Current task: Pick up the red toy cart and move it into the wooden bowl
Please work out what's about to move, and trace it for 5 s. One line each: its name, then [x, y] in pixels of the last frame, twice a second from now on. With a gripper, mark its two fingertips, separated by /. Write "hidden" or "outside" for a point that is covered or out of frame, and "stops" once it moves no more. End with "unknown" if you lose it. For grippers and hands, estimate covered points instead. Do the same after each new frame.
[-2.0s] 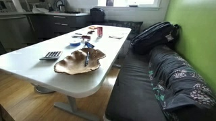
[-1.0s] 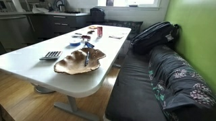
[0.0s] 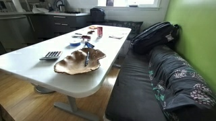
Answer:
gripper: outside outside [60, 14]/[61, 15] [61, 16]/[64, 16] [72, 27]/[76, 24] [79, 34]/[83, 30] [80, 37]/[84, 33] [82, 35]/[86, 30] [83, 37]/[86, 32] [83, 38]/[86, 33] [83, 39]/[86, 35]

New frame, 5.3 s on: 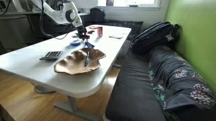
red toy cart: [85, 37] [87, 29] [88, 25] [87, 28] [87, 29] [96, 32] [89, 43] [76, 49] [74, 50] [75, 56] [76, 60]
gripper: [84, 40]/[86, 38] [85, 33]/[86, 32] [88, 31]/[89, 31] [86, 34]/[87, 34] [86, 34]/[88, 34] [97, 38]/[98, 37] [93, 55]/[96, 54] [77, 57]/[79, 56] [78, 56]/[81, 56] [79, 64]/[81, 63] [79, 67]/[82, 66]

